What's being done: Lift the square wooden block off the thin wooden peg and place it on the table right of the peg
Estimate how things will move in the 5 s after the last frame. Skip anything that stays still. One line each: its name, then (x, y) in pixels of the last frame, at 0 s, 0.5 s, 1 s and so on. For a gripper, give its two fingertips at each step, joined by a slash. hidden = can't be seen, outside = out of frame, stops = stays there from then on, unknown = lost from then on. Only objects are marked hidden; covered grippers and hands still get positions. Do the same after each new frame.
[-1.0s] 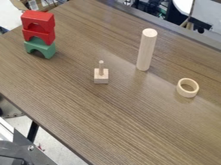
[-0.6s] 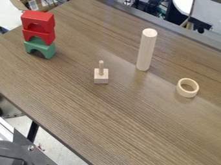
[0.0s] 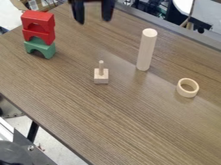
square wooden block with hole: (101, 76) (101, 76) (101, 76) (101, 76) (101, 76) (101, 76) (101, 76) (99, 77) (96, 72) (95, 61) (94, 46)
thin wooden peg: (101, 70) (101, 70) (101, 70) (101, 70) (101, 70) (101, 70) (101, 71) (99, 71) (96, 69) (93, 67) (92, 66)
black robot gripper: (82, 24)/(107, 21) (86, 51)/(113, 50) (90, 61)/(118, 59) (92, 70)/(120, 67) (89, 74)/(117, 72) (86, 78)/(113, 77) (86, 81)/(111, 78) (90, 82)/(109, 80) (88, 77)/(106, 75) (87, 66)/(105, 64) (86, 53)/(105, 50)

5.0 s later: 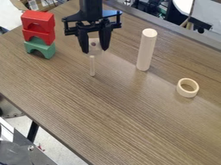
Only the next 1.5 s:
square wooden block with hole: (94, 46) (102, 43) (109, 46) (107, 54)
black robot gripper: (86, 53)/(105, 50) (94, 49)/(112, 47) (102, 52)/(118, 49) (97, 61)/(119, 58)

